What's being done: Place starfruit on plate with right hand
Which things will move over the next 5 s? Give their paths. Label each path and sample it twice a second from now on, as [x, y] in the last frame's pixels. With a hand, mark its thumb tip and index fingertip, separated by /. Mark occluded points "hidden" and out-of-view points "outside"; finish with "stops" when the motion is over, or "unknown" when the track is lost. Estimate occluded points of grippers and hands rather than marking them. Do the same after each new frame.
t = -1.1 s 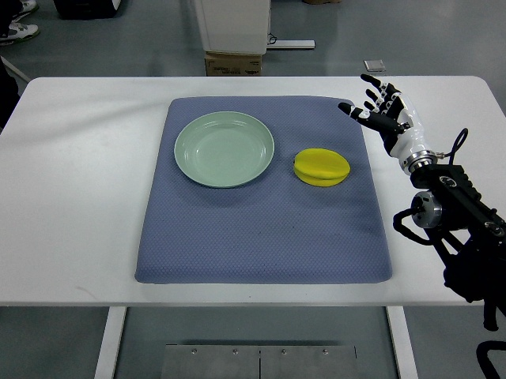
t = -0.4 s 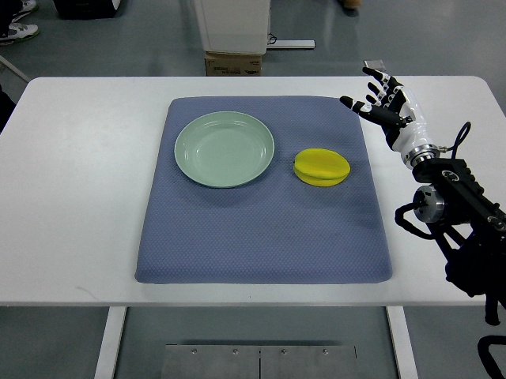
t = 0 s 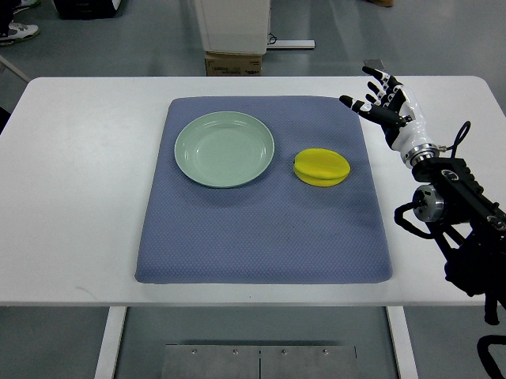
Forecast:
right robot hand: [340, 98]/[362, 68] [340, 99]/[362, 69] [343, 99]/[365, 70] [334, 106]/[354, 72] [316, 126]/[327, 85] [301, 156]/[300, 111] [296, 181]/[284, 137] [307, 184]/[295, 141] [316, 188]/[303, 145] [317, 184]/[305, 145] [314, 175]/[307, 142]

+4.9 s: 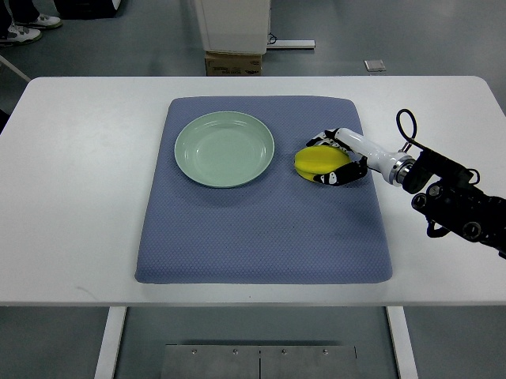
yellow starfruit: [323, 163] [308, 136] [273, 111] [231, 123] [246, 131] [244, 150] [254, 154] [249, 152] stops
right robot hand: [314, 178]/[307, 144] [299, 151]/[292, 116] [265, 127]/[257, 91] [224, 140]/[213, 104] [239, 146]/[229, 112] [239, 165]/[226, 133] [249, 168]/[238, 136] [251, 171]/[238, 130] [265, 146]/[260, 106] [278, 121]/[282, 81] [320, 94]/[336, 63]

